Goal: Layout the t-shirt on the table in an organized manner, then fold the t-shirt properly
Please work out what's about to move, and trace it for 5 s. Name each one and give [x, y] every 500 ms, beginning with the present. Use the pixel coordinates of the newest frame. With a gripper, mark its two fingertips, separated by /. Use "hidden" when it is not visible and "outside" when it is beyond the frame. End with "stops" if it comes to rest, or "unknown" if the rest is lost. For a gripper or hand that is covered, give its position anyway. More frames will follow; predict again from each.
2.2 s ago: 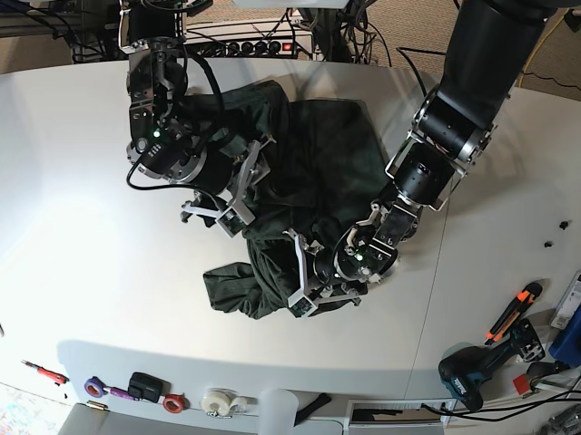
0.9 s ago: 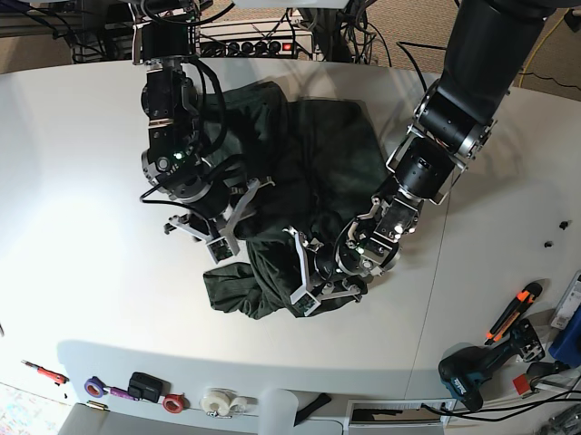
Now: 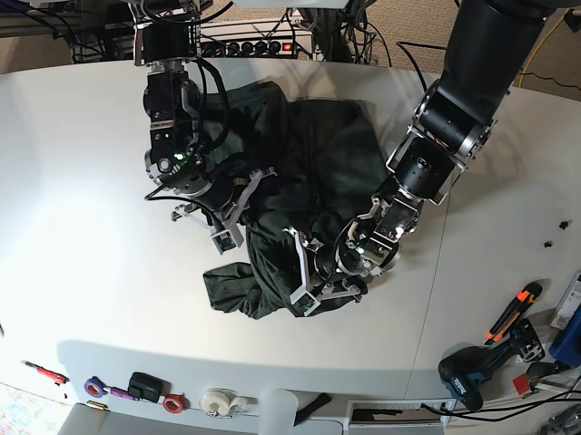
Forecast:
dark green t-shirt: [287, 190] [286, 187] [285, 185] [286, 187] [286, 191] [284, 196] [281, 200] [258, 206] [239, 206] stops
robot's left gripper: [298, 281]/[294, 278] [299, 282]/[295, 278] [299, 282]/[295, 278] [299, 282]/[295, 278] [301, 285]/[291, 276] [330, 331]/[318, 325] [390, 317]/[379, 312] [396, 300]/[385, 295] [393, 297]/[383, 293] [393, 296]/[383, 291] [383, 295]/[373, 290]
robot's right gripper: [253, 210]/[252, 211] [251, 201]/[249, 202] [294, 139]/[292, 140] [293, 168]/[292, 169] [235, 236]/[233, 237] [241, 229]/[239, 230] [224, 299]/[222, 300] [127, 301]/[125, 301] [49, 260]/[47, 260] [63, 257]/[40, 246] [175, 180]/[158, 188]

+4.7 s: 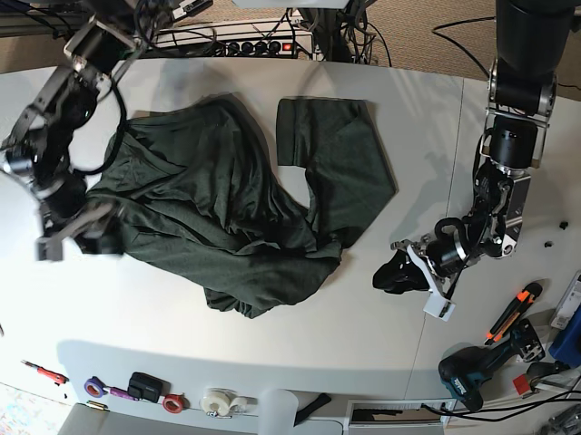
dark green t-shirt: [236, 205] [236, 205] [236, 205] [236, 205] [236, 205] [236, 207] [237, 214] [227, 227] [229, 222] stops
robot's left gripper: [389, 295]/[379, 291] [373, 290]/[363, 285] [370, 287]/[360, 282] [370, 287]/[360, 282] [370, 287]/[360, 282] [370, 288]/[359, 283] [371, 286]/[361, 281] [370, 286]/[360, 280] [368, 283]/[358, 278] [354, 270]/[344, 265] [355, 208]/[346, 196]
robot's right gripper: [127, 246]/[105, 245] [188, 169]/[172, 180] [242, 108]/[223, 131] [236, 112]/[216, 136] [239, 104]/[222, 127] [219, 141]/[218, 142] [201, 176]/[200, 177] [118, 300]/[115, 301] [109, 328]/[107, 329] [124, 316]/[123, 316] [127, 311]/[125, 312]

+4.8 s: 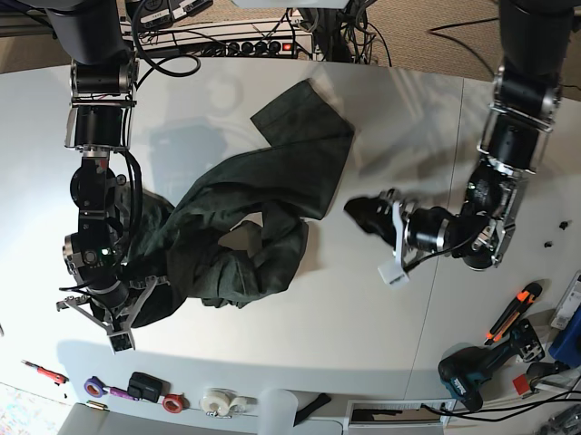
dark green t-shirt: [229, 222] [228, 222] [226, 222] [222, 237] [218, 286] [216, 289] [231, 283] [228, 281] [199, 294] [174, 310] [174, 310]
robot's left gripper: [357, 228]/[347, 217] [352, 190]/[342, 178] [311, 175]/[305, 166] [295, 190]/[295, 188] [307, 399]/[305, 397] [381, 428]/[379, 427] [366, 382]/[345, 371] [358, 351]/[338, 340] [325, 304]/[309, 292] [294, 273]/[279, 262] [234, 270]/[211, 250]
robot's right gripper: [126, 311]/[125, 311] [127, 311]/[125, 311] [127, 311]/[125, 311] [127, 311]/[125, 311] [111, 311]/[110, 311] [103, 312]/[101, 312] [112, 313]/[110, 313] [147, 367]/[146, 367] [55, 366]/[54, 365] [68, 361]/[66, 360] [76, 363]/[74, 363]

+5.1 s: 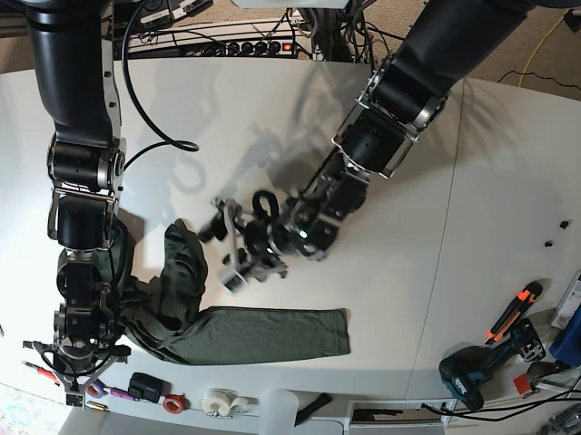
dark green t-shirt: [174, 310] [178, 310] [182, 299] [182, 297] [184, 297] [187, 297] [192, 298] [198, 299] [198, 299] [198, 299] [205, 304]
robot's left gripper: [229, 267]/[205, 245] [211, 249]/[193, 221] [211, 263]/[189, 238] [212, 257]/[189, 232] [211, 262]/[188, 237] [218, 256]/[191, 235] [233, 253]/[206, 233] [236, 257]/[235, 256] [238, 255]/[236, 254] [238, 255]/[237, 254] [257, 264]/[256, 263]
robot's right gripper: [76, 363]/[75, 363] [99, 364]/[97, 364] [159, 345]/[158, 345] [217, 320]/[215, 321] [242, 315]/[241, 315] [253, 316]/[252, 317] [292, 324]/[291, 324] [299, 325]/[298, 325] [299, 326]/[298, 327] [299, 326]/[298, 327] [224, 355]/[223, 355]

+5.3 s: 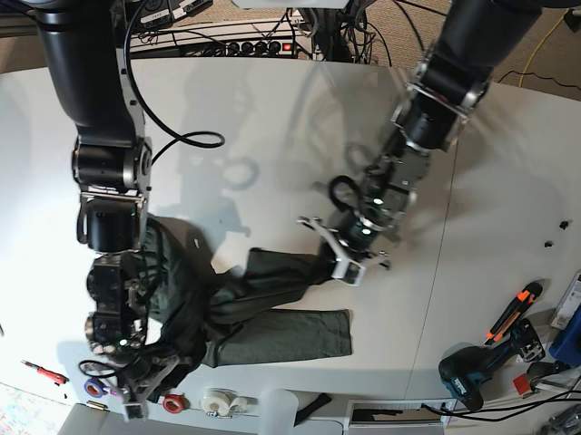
dark green t-shirt: [216, 312] [214, 319] [247, 349] [300, 350] [310, 335] [318, 335] [332, 354] [342, 357] [363, 330] [344, 298] [340, 281]
robot's left gripper: [319, 283]/[317, 282] [363, 319]/[361, 318] [410, 414]/[408, 413] outside [458, 397]/[457, 396] [502, 406]/[501, 405] outside outside outside outside outside
robot's right gripper: [155, 379]/[153, 380] [128, 410]/[126, 410] outside [131, 404]/[130, 404] [183, 337]/[181, 337] [167, 357]/[165, 358] [140, 432]/[138, 432] outside [172, 368]/[170, 369] [168, 333]/[165, 333] [151, 288]/[149, 288]

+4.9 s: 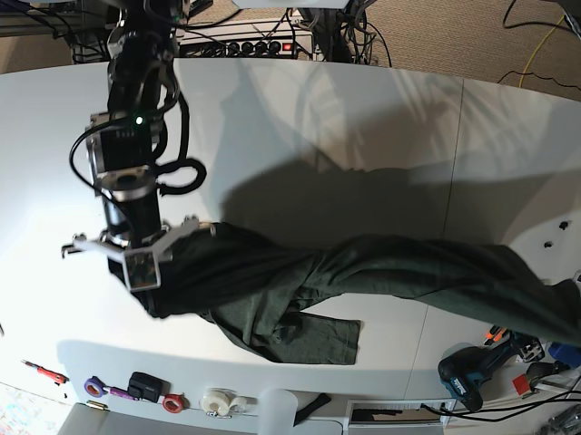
dark green t-shirt: [340, 286] [338, 259] [352, 258] [339, 273] [374, 291] [404, 284] [403, 274] [427, 269] [392, 289] [415, 268] [447, 222]
robot's right gripper: [152, 302]/[150, 302] [156, 248]/[154, 248] [132, 284]/[130, 285] [102, 350]/[99, 350] [148, 428]/[146, 428] [313, 417]/[310, 419] outside [426, 354]/[424, 357] outside [303, 410]/[300, 411] [457, 285]/[455, 288]

